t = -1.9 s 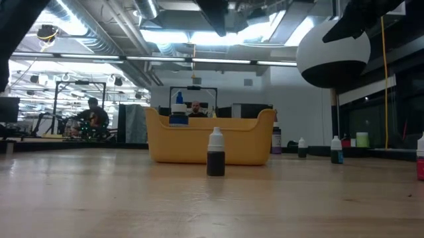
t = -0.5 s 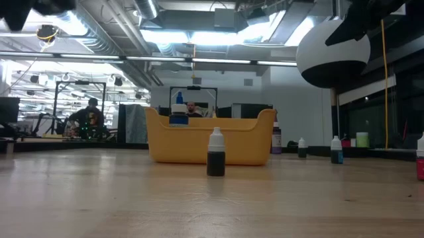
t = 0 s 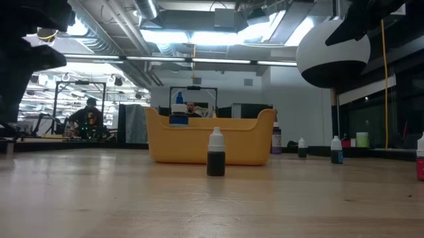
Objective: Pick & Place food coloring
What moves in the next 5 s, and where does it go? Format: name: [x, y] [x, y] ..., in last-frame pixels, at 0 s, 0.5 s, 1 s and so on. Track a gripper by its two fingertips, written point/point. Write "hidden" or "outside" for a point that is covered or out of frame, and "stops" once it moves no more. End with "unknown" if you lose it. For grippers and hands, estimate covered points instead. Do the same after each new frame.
red-labeled food coloring bottle: hidden hidden hidden hidden hidden [6, 99] [114, 28] [193, 9] [221, 62] [237, 104] [238, 121]
robot's left gripper: [16, 108]/outside [15, 135]/outside [10, 139]/outside outside outside [20, 92]/[9, 88] [118, 25]/[114, 20] [194, 10]/[193, 6] [227, 62]/[226, 60] [241, 100]/[240, 99] [242, 122]/[240, 121]

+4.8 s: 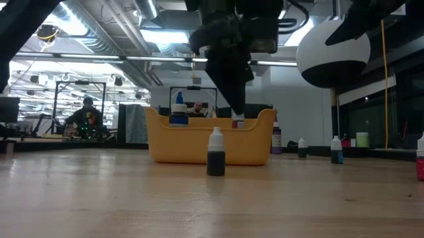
robot's left gripper: [240, 116]/[239, 115] [242, 133]/[240, 133] [241, 141]/[238, 141] [240, 141]/[236, 141] [243, 120]/[239, 119] [212, 70]/[208, 66] outside outside outside outside outside

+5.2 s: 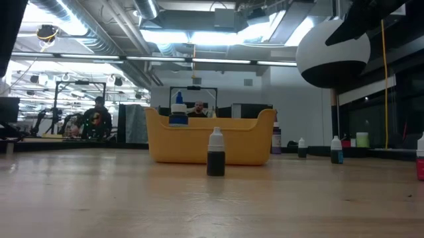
purple food coloring bottle: hidden hidden hidden hidden hidden hidden hidden hidden hidden [206, 20] [215, 71]
robot's left gripper: outside [12, 43]/outside outside outside outside outside outside outside outside [203, 6]/[203, 2] [216, 70]/[215, 68]

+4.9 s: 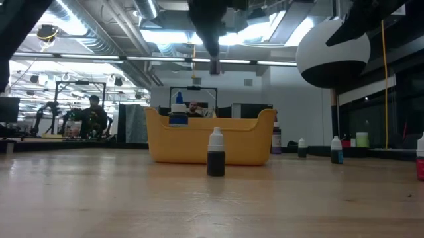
purple food coloring bottle: [215, 62] [218, 108] hidden hidden hidden hidden hidden hidden hidden hidden hidden
robot's left gripper: [214, 59]/[214, 57] [219, 103]/[217, 103] [227, 116]/[225, 116] [227, 133]/[225, 134] [230, 133]/[228, 133] [229, 141]/[227, 142] [228, 141]/[224, 142] [231, 99]/[227, 98] [211, 77]/[209, 75] [215, 83]/[217, 81] [205, 117]/[209, 117]

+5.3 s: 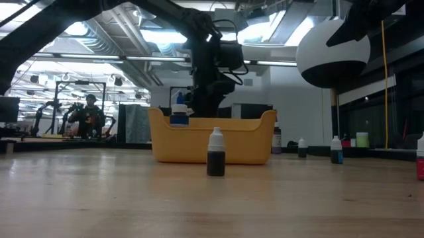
dark food coloring bottle: hidden hidden hidden hidden hidden [211, 54] [204, 34] [196, 23] [195, 26] [219, 93] hidden
robot's left gripper: [205, 126]/[211, 126] [210, 131]/[218, 131] [208, 142]/[215, 143] [210, 143]/[213, 143] [209, 135]/[211, 135] [211, 66]/[211, 64] [203, 32]/[203, 30] [195, 26]/[193, 23] [207, 20]/[205, 16] [216, 91]/[215, 89] [221, 124]/[220, 124]

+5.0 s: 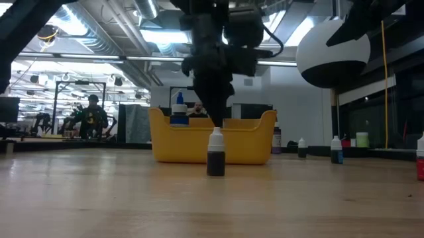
robot's left gripper: [221, 126]/[219, 126] [226, 132]/[225, 132] [228, 135]/[227, 135] [228, 137]/[226, 137] [227, 137]/[225, 137] [222, 86]/[220, 84] [226, 39]/[224, 31] [191, 63]/[183, 55] [191, 88]/[178, 82] [227, 93]/[207, 89] [235, 124]/[215, 124]

